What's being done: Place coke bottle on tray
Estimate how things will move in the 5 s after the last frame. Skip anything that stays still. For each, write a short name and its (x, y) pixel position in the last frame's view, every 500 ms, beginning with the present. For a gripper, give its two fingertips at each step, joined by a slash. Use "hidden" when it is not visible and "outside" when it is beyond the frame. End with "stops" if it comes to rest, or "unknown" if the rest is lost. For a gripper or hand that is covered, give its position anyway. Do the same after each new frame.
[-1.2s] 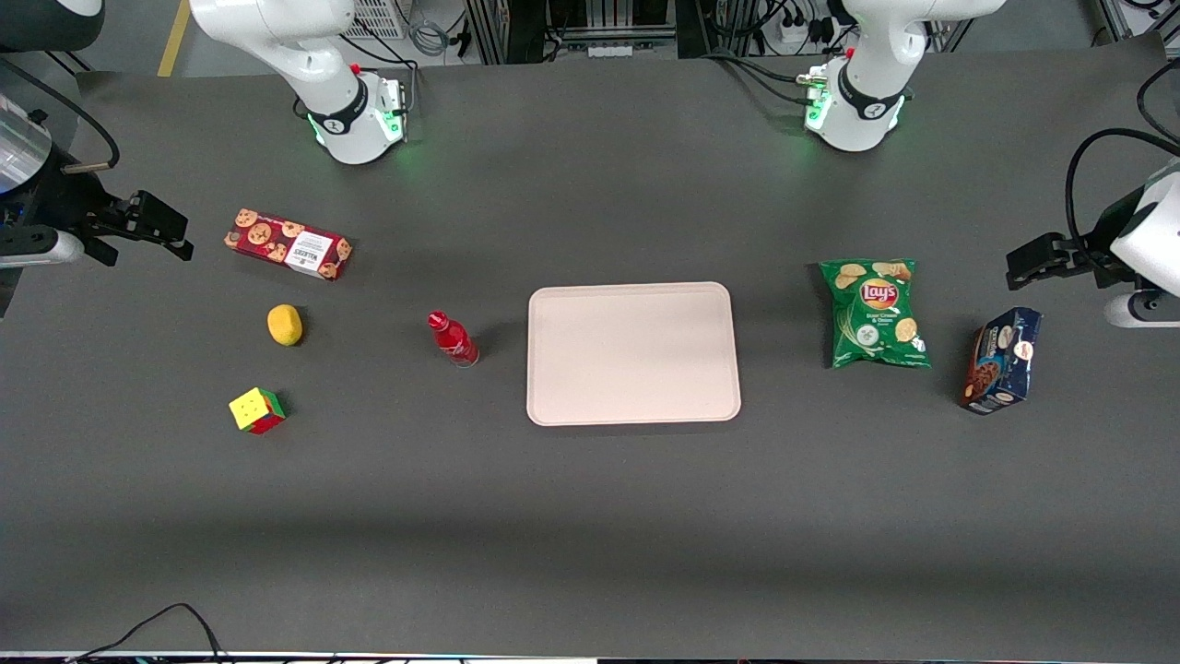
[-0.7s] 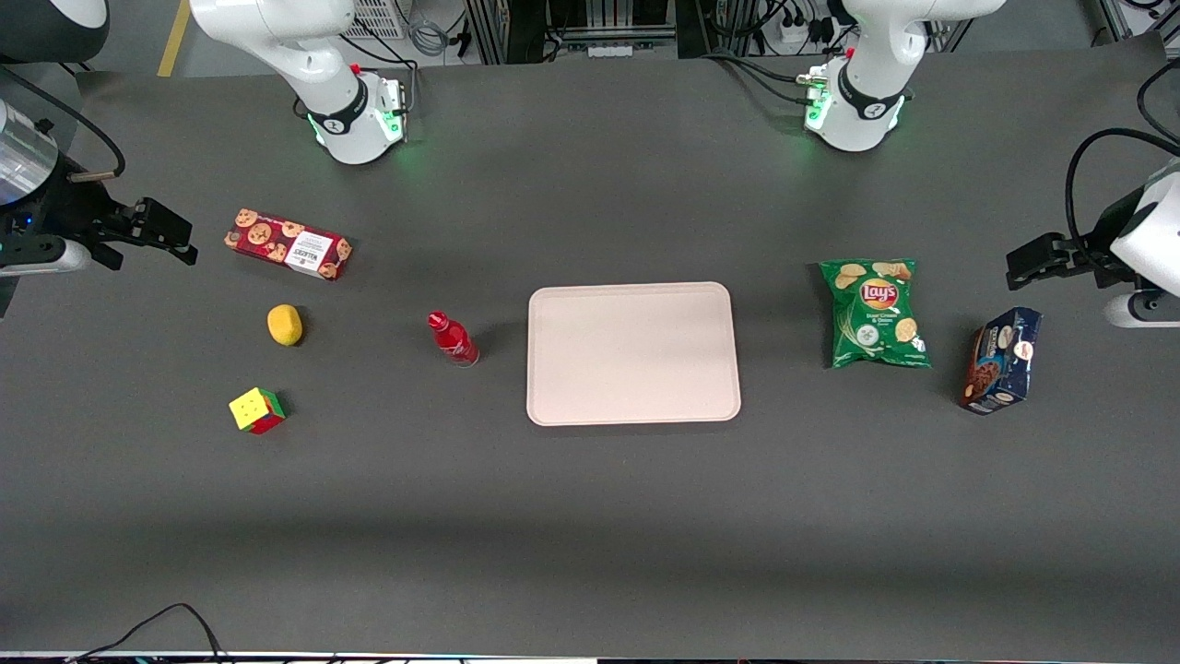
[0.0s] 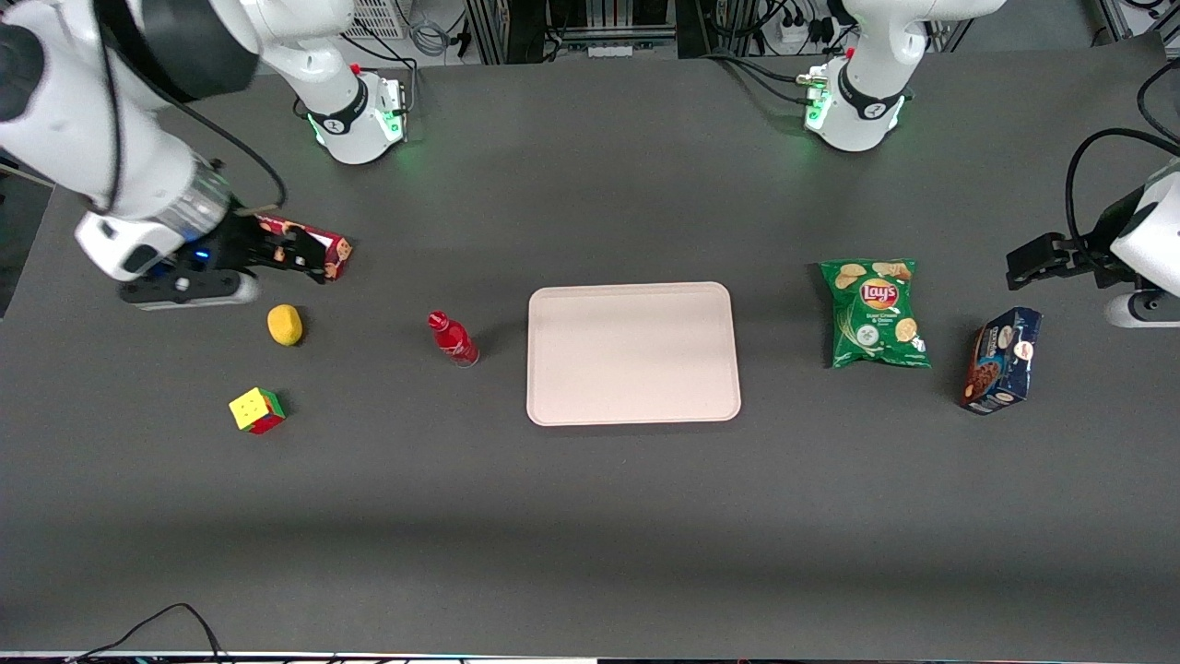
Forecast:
red coke bottle: (454, 339) (454, 339) (454, 339) (454, 339) (454, 339) (454, 339) (447, 337) (436, 319) (450, 303) (518, 316) (561, 345)
gripper: (255, 282)/(320, 277) (369, 310)/(426, 305) (396, 315)/(450, 310) (406, 323)/(458, 318) (416, 327)/(455, 323) (430, 327)/(448, 325) (429, 326)/(446, 324) (393, 297)/(414, 296) (415, 270)/(438, 270) (500, 292)/(521, 293) (547, 329)/(567, 330)

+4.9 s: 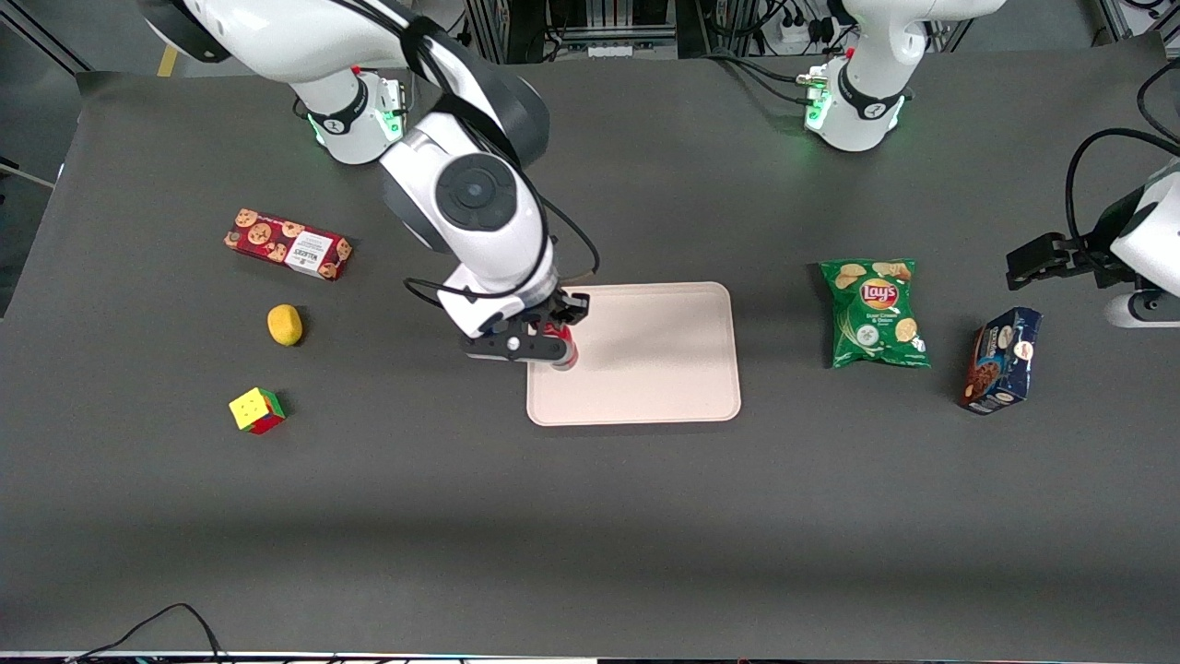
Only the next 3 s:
gripper: (539, 323)/(559, 324) (555, 339)/(574, 340) (560, 342)/(578, 344) (561, 344)/(581, 346) (538, 346)/(591, 353) (429, 342)/(491, 351) (239, 309)/(307, 311)

